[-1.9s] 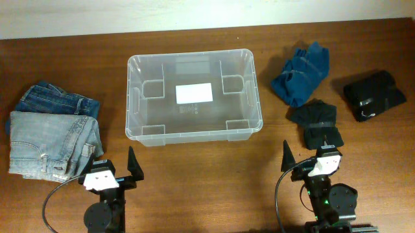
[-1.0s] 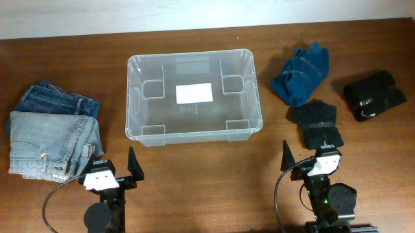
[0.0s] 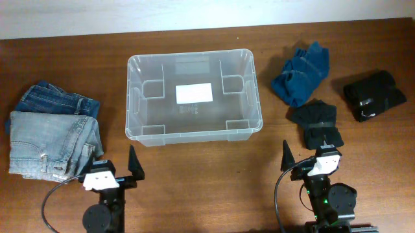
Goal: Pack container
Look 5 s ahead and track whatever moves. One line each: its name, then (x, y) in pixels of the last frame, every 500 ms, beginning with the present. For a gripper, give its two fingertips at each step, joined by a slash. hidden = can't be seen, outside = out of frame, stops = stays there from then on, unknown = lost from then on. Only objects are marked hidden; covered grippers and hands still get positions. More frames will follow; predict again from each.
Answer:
light blue folded jeans: (54, 146) (54, 146) (54, 146) (54, 146) (54, 146) (56, 144) (62, 134) (60, 112) (94, 81) (139, 72) (157, 76)
robot's left gripper: (95, 152)/(130, 146) (87, 112)/(127, 109) (57, 149)/(76, 120) (61, 184)/(65, 151) (57, 193)/(59, 161) (54, 178)/(56, 159) (65, 158)/(65, 156) (35, 116)/(36, 114) (75, 70)/(77, 68) (124, 63)/(127, 61) (162, 66)/(164, 64)

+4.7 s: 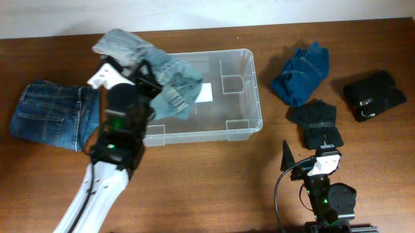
light blue folded jeans: (153, 76) (160, 76) (168, 77) (174, 74) (164, 67) (161, 77) stops
clear plastic bin: (194, 96) (191, 95) (189, 94) (187, 92) (186, 90) stops
robot's left gripper: (145, 63)/(147, 61) (154, 67)/(156, 65) (161, 75)/(162, 72) (171, 69)/(172, 66) (166, 74)/(174, 49) (158, 71)/(185, 54) (173, 79)/(204, 91) (158, 55)/(187, 76) (170, 77)/(191, 99) (175, 87)/(193, 109) (183, 89)/(184, 90)

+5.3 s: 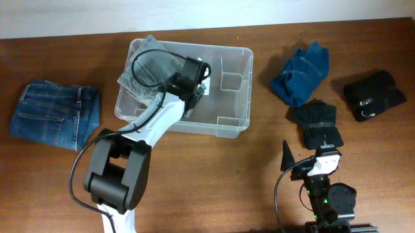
light blue folded jeans: (159, 76) (185, 92) (185, 92) (185, 92) (185, 92) (185, 92) (185, 92) (185, 90) (182, 90) stops
robot's left gripper: (183, 85)/(184, 86) (188, 74)/(196, 76) (168, 75)/(184, 77) (139, 83)/(157, 82) (140, 87)/(158, 87) (147, 95)/(157, 95) (151, 95)/(151, 95) (149, 81)/(149, 81) (145, 80)/(145, 80) (131, 81)/(154, 80) (133, 86)/(158, 88)

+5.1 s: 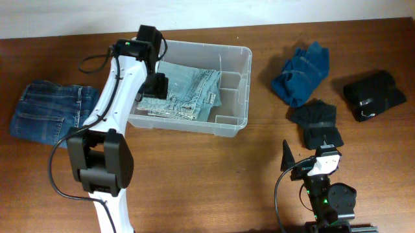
dark blue folded jeans: (56, 115) (56, 115) (56, 115) (56, 115) (56, 115) (56, 115) (56, 115) (56, 114) (57, 111) (65, 99) (95, 27)
robot's left gripper: (135, 92)/(160, 95) (132, 116)/(158, 119) (142, 112)/(170, 116) (76, 86)/(113, 76) (48, 113)/(70, 88) (59, 140)/(69, 113) (57, 151)/(63, 124) (52, 149)/(59, 122) (51, 126)/(51, 126) (52, 103)/(53, 101) (82, 40)/(86, 40)

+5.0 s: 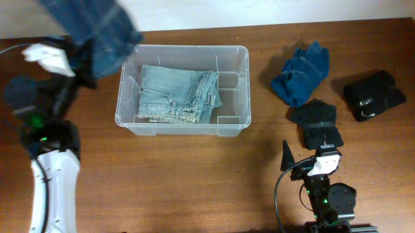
dark blue folded jeans: (95, 27) (175, 39) (175, 55) (174, 68) (172, 73) (179, 97) (179, 97) (179, 97) (178, 97) stops
robot's left gripper: (82, 40)/(86, 40) (150, 45)/(154, 48) (169, 54)/(170, 57) (172, 61)/(171, 66) (171, 51)/(171, 81) (118, 54)/(158, 75) (149, 89)/(180, 100) (143, 105)/(176, 111) (147, 114)/(177, 118) (124, 101)/(155, 102) (124, 78)/(157, 78)
robot's right gripper: (285, 141)/(318, 137) (285, 141)/(318, 137) (285, 141)/(318, 137) (285, 141)/(318, 137) (285, 141)/(318, 137) (285, 141)/(318, 137) (293, 139)/(326, 138) (287, 140)/(320, 137) (286, 140)/(317, 137) (284, 140)/(314, 138) (281, 136)/(309, 132)

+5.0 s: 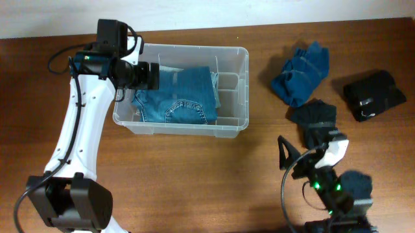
teal blue bundled garment: (302, 75) (302, 75) (302, 75) (299, 76) (291, 77) (267, 78) (233, 85) (227, 88) (225, 90) (224, 93) (224, 94)
robot's left gripper: (124, 78)/(157, 78) (126, 75)/(159, 76) (88, 65)/(132, 65) (58, 72)/(103, 63) (16, 80)/(61, 62) (25, 79)/(67, 63) (28, 79)/(70, 64) (29, 80)/(72, 64) stops
robot's right gripper: (281, 136)/(309, 132) (271, 84)/(301, 85) (300, 72)/(326, 84) (290, 75)/(303, 81) (295, 91)/(295, 91) (263, 75)/(263, 75) (229, 84)/(229, 84) (213, 94)/(231, 89) (222, 90)/(222, 90) (218, 99)/(218, 99) (219, 103)/(219, 103)

